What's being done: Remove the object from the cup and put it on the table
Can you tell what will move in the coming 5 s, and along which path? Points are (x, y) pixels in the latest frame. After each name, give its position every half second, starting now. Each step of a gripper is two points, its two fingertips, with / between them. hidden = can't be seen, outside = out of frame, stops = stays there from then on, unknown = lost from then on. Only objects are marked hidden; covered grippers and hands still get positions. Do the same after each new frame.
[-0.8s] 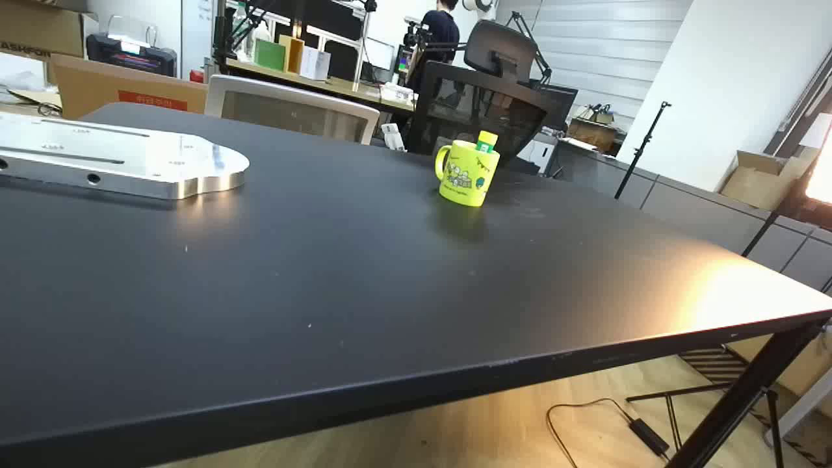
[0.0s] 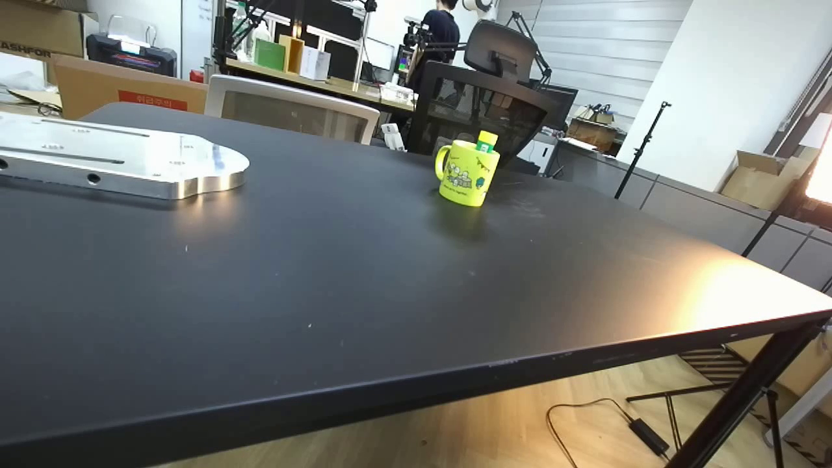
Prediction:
gripper: outside outside (776, 89)/(782, 91) (646, 79)/(644, 78) (571, 80)/(562, 76) (565, 77)/(554, 72) (528, 74)/(511, 66) (497, 108)/(478, 105) (485, 129)/(466, 128) (485, 141)/(465, 138) (481, 146)/(471, 145)

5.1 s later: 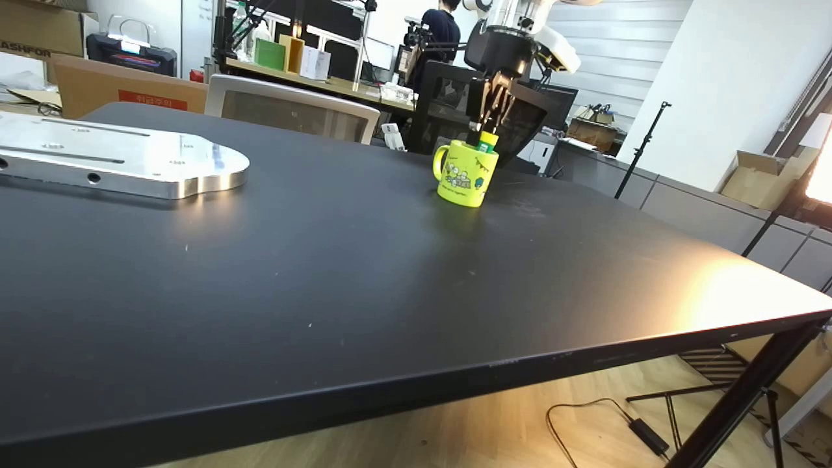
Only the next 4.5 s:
green and yellow glue stick: (476, 166) (476, 166) (479, 149) (508, 83) (590, 74) (677, 121) (684, 174) (670, 202) (659, 208) (658, 208)
gripper: (481, 146)/(471, 145) (490, 149)/(482, 148) (493, 136)/(486, 134) (518, 64)/(512, 60) (604, 57)/(599, 56) (697, 109)/(691, 108) (699, 163)/(693, 162) (681, 188)/(674, 187) (670, 196)/(662, 195) (668, 194)/(655, 193)

